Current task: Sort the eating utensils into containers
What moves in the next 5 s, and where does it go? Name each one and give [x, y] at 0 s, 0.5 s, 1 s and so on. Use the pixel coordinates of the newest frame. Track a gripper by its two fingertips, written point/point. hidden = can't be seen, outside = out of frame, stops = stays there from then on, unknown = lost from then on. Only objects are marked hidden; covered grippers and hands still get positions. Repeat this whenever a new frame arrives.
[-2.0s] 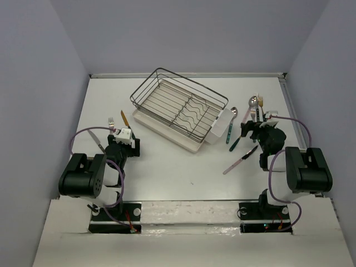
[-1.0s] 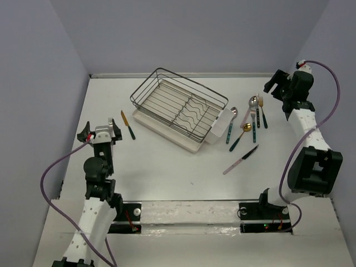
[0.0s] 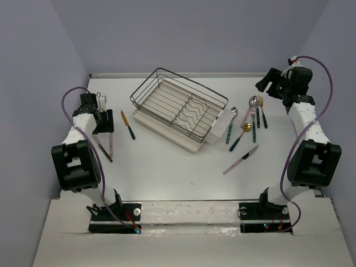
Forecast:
pink-handled fork: [111, 136] [111, 136] [111, 138] [105, 97] [165, 69] [213, 98] [222, 113] [221, 118] [228, 125] stops
robot's left gripper: [98, 133]/[112, 132] [108, 137]/[115, 137] [111, 136]/[112, 136] [107, 98]/[108, 98] [173, 63]/[174, 64] [219, 98]/[220, 99] [223, 112]/[224, 113] [221, 117]/[222, 118] [217, 114]/[225, 125] [204, 96]/[217, 110] [172, 94]/[189, 104]
robot's right gripper: [256, 84]/[268, 89] [255, 91]/[266, 95] [258, 88]/[269, 92] [256, 86]/[266, 89] [255, 84]/[266, 87] [252, 93]/[263, 95] [250, 101]/[261, 104] [250, 105]/[261, 108] [250, 106]/[260, 109] [258, 110]/[263, 112] [252, 119]/[257, 121]

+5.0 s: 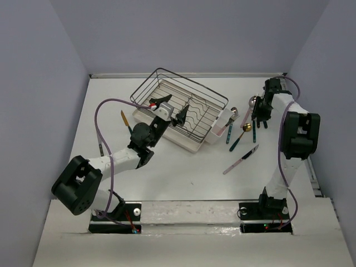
teal-handled silver fork: [254, 125] [254, 125] [255, 125] [263, 95] [225, 96] [213, 101] [217, 109] [218, 115] [217, 120] stops
robot's left gripper: [172, 94]/[189, 104] [169, 95]/[186, 104] [169, 97]/[186, 106] [164, 96]/[181, 105] [139, 97]/[158, 101] [133, 103]/[152, 106] [134, 104]/[153, 107] [135, 104]/[153, 108] [134, 104]/[153, 108] [134, 109]/[152, 113] [125, 109]/[144, 111]
robot's right gripper: [252, 119]/[257, 121] [253, 122]/[257, 123] [255, 123]/[255, 123] [263, 88]/[263, 88] [228, 70]/[228, 70] [211, 100]/[211, 100] [218, 105]/[218, 104] [218, 112]/[218, 112] [215, 112]/[225, 107] [269, 41]/[286, 43] [266, 99]/[271, 102]

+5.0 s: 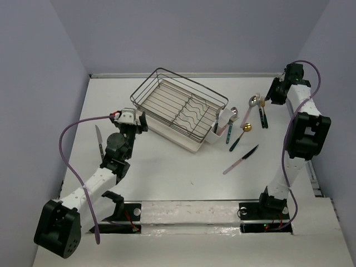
gold fork with dark green handle: [264, 112] [265, 113] [266, 113] [256, 106] [237, 93] [220, 87] [212, 108] [216, 114] [217, 117] [223, 123] [223, 123]
robot's right gripper: [266, 100]/[271, 102] [266, 111]/[270, 112] [265, 116]/[268, 117] [269, 118]/[269, 118] [284, 77]/[284, 77] [213, 93]/[213, 93] [213, 110]/[213, 110] [216, 114]/[216, 114] [217, 116]/[217, 116] [214, 115]/[224, 108] [267, 52]/[283, 54]

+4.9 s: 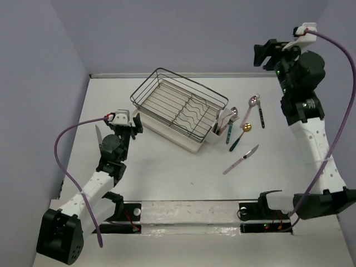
teal-handled silver fork: [217, 120] [217, 120] [217, 120] [217, 120] [217, 120] [217, 120] [217, 120] [217, 120] hidden hidden [224, 123]
black-handled silver fork: [260, 111] [260, 111] [260, 111] [262, 111] [278, 73] [220, 91] [212, 102] [217, 106] [218, 112] [220, 117] [225, 121]
robot's left gripper: [120, 111]/[138, 112] [117, 113]/[135, 114] [115, 115]/[133, 115] stops
robot's right gripper: [255, 45]/[272, 45] [255, 97]/[267, 101] [256, 111]/[265, 112] [263, 113]/[263, 113] [279, 93]/[279, 93] [216, 83]/[217, 83] [210, 105]/[211, 104] [216, 110]/[217, 110] [215, 114]/[216, 114] [211, 117]/[219, 114] [213, 100]/[226, 93]

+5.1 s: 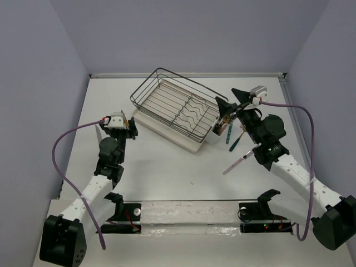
black-handled silver knife: [100, 145] [100, 145] [100, 145] [100, 145] [100, 144] [99, 131] [112, 72] [136, 65] [144, 67] stops
robot's left gripper: [114, 116]/[132, 116] [113, 116]/[131, 115] [85, 130]/[102, 126] [94, 151]/[107, 148] [102, 149]/[102, 149] [96, 137]/[96, 137] [109, 71]/[109, 71] [140, 76]/[140, 76] [146, 77]/[146, 77] stops
robot's right gripper: [216, 95]/[231, 88] [220, 75]/[236, 69] [217, 82]/[233, 75] [212, 86]/[228, 77] [213, 86]/[229, 78] [212, 85]/[227, 77] [185, 76]/[194, 64] [151, 74]/[156, 66] [145, 71]/[151, 66] [141, 73]/[146, 69] [140, 74]/[140, 74]

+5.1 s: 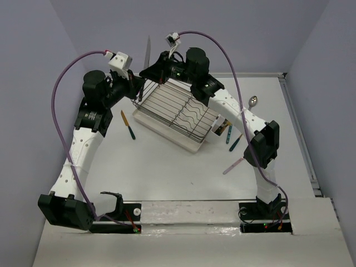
pink-handled fork: [228, 125] [228, 125] [228, 125] [228, 125] [227, 127] [226, 129] [225, 133] stops
teal-handled silver fork: [224, 123] [224, 123] [224, 123] [224, 123] [224, 126] [224, 127] [222, 130] stops
black-handled silver fork: [226, 121] [226, 121] [226, 121] [226, 121] [225, 125] [225, 127] [223, 130] stops
black-handled silver knife: [145, 68] [184, 59] [249, 68] [247, 86] [240, 95] [237, 99] [232, 103] [232, 100] [233, 97] [233, 107] [229, 118]
robot's left gripper: [145, 79]/[145, 79] [140, 84]/[157, 93] [139, 88]/[156, 98] [139, 88]/[156, 97] [139, 90]/[156, 98] [139, 90]/[156, 99] stops
robot's right gripper: [139, 74]/[139, 74] [180, 62]/[180, 62] [242, 70]/[242, 70] [241, 88]/[241, 88] [234, 98]/[234, 98] [232, 101]/[232, 101] [226, 105]/[227, 105] [223, 107]/[223, 107] [229, 97]/[229, 97] [227, 108]/[228, 108] [223, 111]/[232, 109]

